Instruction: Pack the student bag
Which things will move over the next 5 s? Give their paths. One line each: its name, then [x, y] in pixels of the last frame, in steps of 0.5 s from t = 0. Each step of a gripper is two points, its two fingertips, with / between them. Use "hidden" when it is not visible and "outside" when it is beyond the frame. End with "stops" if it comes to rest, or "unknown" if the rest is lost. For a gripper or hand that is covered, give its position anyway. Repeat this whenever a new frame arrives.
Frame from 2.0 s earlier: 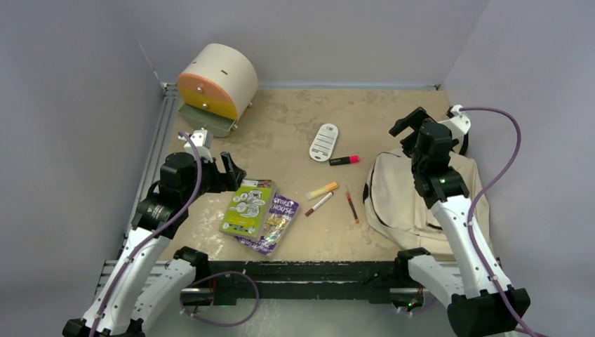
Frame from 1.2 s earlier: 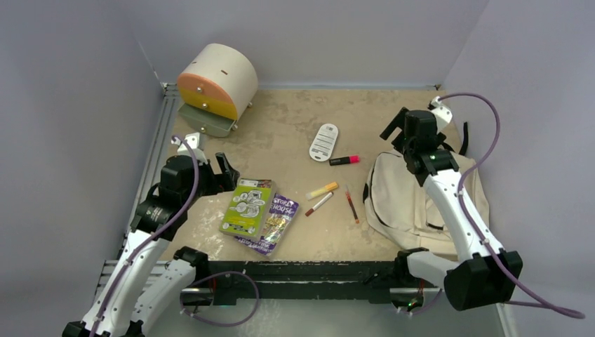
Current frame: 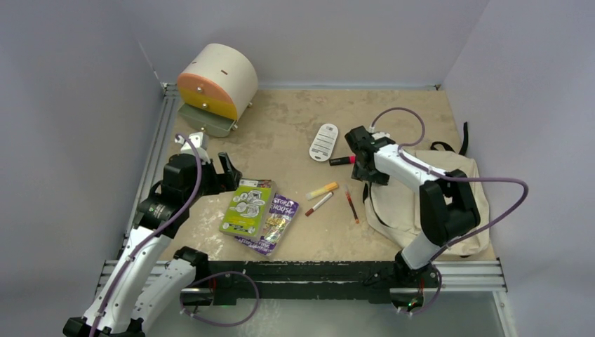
beige backpack: [427, 203] [413, 194] [396, 171] [389, 166] [380, 175] [366, 194] stops
robot's left gripper: [215, 176]/[241, 174] [216, 177]/[242, 174] [226, 172]/[250, 174] [264, 145]/[281, 153] [288, 153]/[309, 157] [260, 171]/[283, 171] [277, 160]/[301, 162] [298, 166]/[320, 167] [306, 178]/[326, 180] stops
robot's right gripper: [364, 179]/[382, 183] [373, 169]/[373, 169] [379, 137]/[379, 137] [380, 130]/[380, 130] [360, 145]/[360, 145] [332, 172]/[344, 172] [346, 143]/[361, 146] [336, 145]/[354, 145] [329, 145]/[346, 144] [332, 148]/[345, 147] [341, 148]/[344, 148]

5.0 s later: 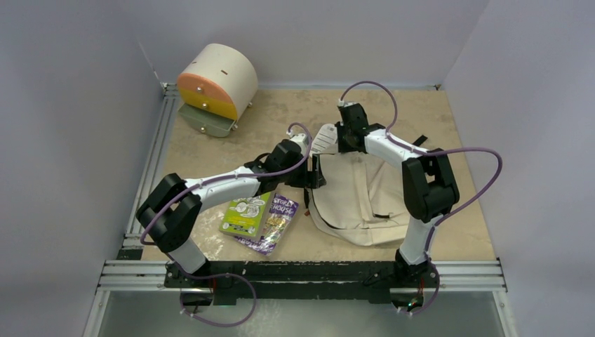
robot's left gripper: [307, 181]/[325, 182] [307, 184]/[321, 185] [313, 186]/[316, 187] [314, 187]/[316, 188] [314, 187]/[315, 188] [305, 184]/[313, 185] [308, 155]/[318, 160] [324, 145]/[332, 152] [335, 137]/[343, 146] [338, 131]/[345, 138] [340, 131]/[341, 132]
robot's right gripper: [341, 148]/[344, 148] [346, 146]/[346, 146] [345, 138]/[345, 138] [333, 136]/[333, 136] [324, 139]/[324, 139] [331, 139]/[331, 139] [334, 137]/[334, 137] [338, 134]/[338, 134] [337, 129]/[337, 129] stops

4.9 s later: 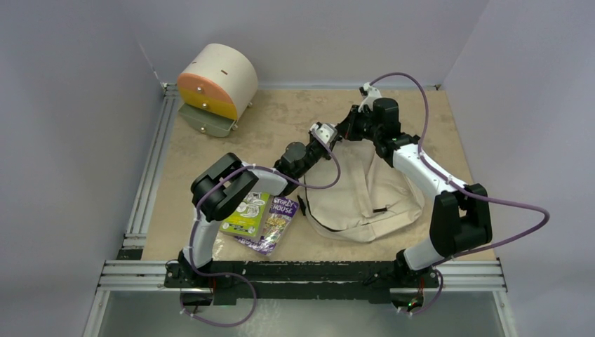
robot's left gripper: [340, 131]/[341, 132] [341, 134]/[342, 134] [342, 136]/[343, 137] [342, 138]/[343, 138] [335, 135]/[336, 136] [333, 139]/[334, 140] [330, 142]/[331, 143] [331, 142]/[332, 143] [331, 144]/[332, 144] [330, 147]/[331, 147] [325, 147]/[326, 148]
robot's right gripper: [335, 128]/[335, 128] [347, 119]/[360, 122] [354, 147]/[368, 151] [350, 158]/[357, 160] [355, 157]/[355, 157] [358, 154]/[358, 154] [361, 130]/[374, 138] [341, 136]/[359, 144] [334, 135]/[352, 142] [332, 144]/[344, 149] [339, 142]/[339, 142]

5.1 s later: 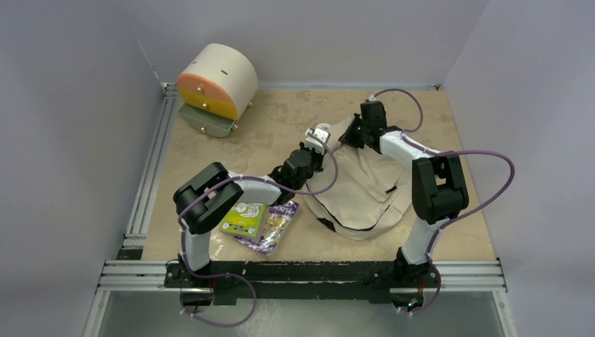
beige backpack: [363, 182] [366, 179] [372, 178] [372, 179] [372, 182] [369, 185] [366, 182] [363, 176] [364, 157] [365, 146] [359, 137]
robot's left gripper: [324, 146]/[325, 147] [326, 150]/[327, 150] [321, 155]/[323, 156] [317, 166]/[318, 166] [317, 167]/[319, 167] [317, 164]/[318, 164] [312, 163]/[313, 164] [322, 144]/[323, 145] [361, 100]/[362, 101] [377, 84]/[378, 85] [384, 70]/[385, 72]
robot's right gripper: [341, 139]/[341, 139] [350, 136]/[350, 136] [363, 134]/[363, 134] [366, 135]/[366, 135] [372, 127]/[379, 133] [366, 134]/[377, 140] [343, 140]/[356, 140] [348, 122]/[365, 114] [373, 111]/[393, 105] [372, 119]/[395, 108] [369, 114]/[394, 95]

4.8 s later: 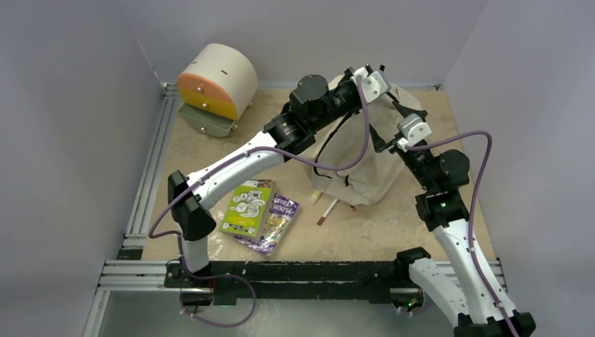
beige backpack: [363, 142] [351, 129] [308, 117] [264, 105] [260, 120] [265, 126] [267, 127] [267, 129] [268, 130] [269, 132] [271, 134]
robot's left gripper: [383, 74]/[384, 76] [379, 66]/[380, 68] [332, 29]/[333, 30] [276, 23]/[278, 24] [277, 87]/[279, 88] [277, 91]/[278, 92] [279, 93]/[280, 95] [269, 87]/[271, 88] [241, 78]/[243, 78] [219, 83]/[221, 83] [227, 88]/[228, 89]
robot's right gripper: [367, 119]/[391, 101] [370, 111]/[393, 90] [354, 123]/[371, 93] [330, 132]/[340, 102] [304, 141]/[311, 113] [276, 132]/[292, 106] [266, 117]/[283, 105] [284, 111]/[284, 111] [290, 119]/[290, 119] [295, 135]/[295, 135] [293, 146]/[309, 130]

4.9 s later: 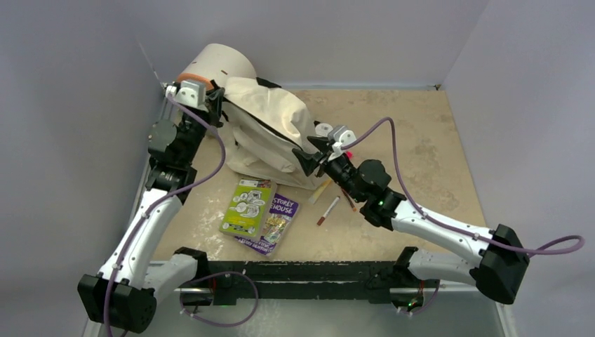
beige backpack: [271, 134] [271, 135] [271, 136] [271, 137] [271, 137] [272, 138] [276, 140] [278, 141] [281, 143] [279, 152] [275, 160]
robot's left gripper: [221, 87]/[223, 87] [234, 96]/[235, 97] [231, 97]/[233, 98] [230, 97]/[232, 97] [220, 98]/[221, 98] [213, 105]/[214, 104] [216, 115]/[217, 114] [221, 114]/[222, 114] [223, 115]/[224, 115] [229, 112]/[230, 112] [230, 116]/[231, 116]
robot's right gripper: [293, 147]/[306, 137] [279, 120]/[297, 100] [242, 123]/[256, 100] [241, 109]/[249, 97] [245, 109]/[245, 109] [248, 110]/[248, 110] [253, 108]/[253, 108] [253, 110]/[253, 110] [244, 114]/[257, 102] [227, 106]/[245, 81] [227, 130]/[244, 107]

